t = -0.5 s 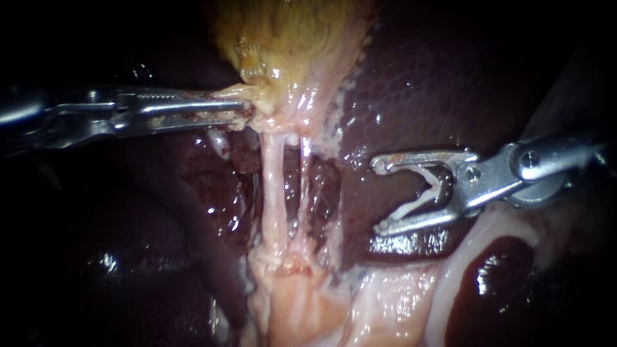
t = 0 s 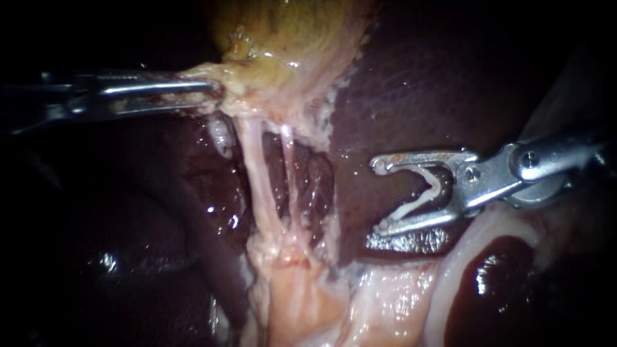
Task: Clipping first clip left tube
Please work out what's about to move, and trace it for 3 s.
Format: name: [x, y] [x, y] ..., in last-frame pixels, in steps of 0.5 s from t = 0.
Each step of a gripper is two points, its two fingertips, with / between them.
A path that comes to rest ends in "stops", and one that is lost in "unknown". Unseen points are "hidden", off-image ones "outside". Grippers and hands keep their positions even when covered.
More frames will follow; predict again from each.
white surgical clip: [412, 194] [372, 212] [324, 224] [288, 220] [262, 230] [245, 255] [239, 264]
thick pale pink duct: [260, 180] [252, 179] [248, 179] [247, 179] [245, 182] [239, 190] [235, 197]
left gripper: [223, 94]/[217, 85] [209, 92]/[203, 83] [205, 93]/[199, 84] [206, 96]/[200, 87] stops
right gripper: [372, 163]/[376, 230] [334, 181]/[334, 252] [290, 194]/[285, 264] [259, 193]/[251, 257] [234, 204]/[227, 265] [212, 231]/[207, 290] [203, 244]/[201, 299]

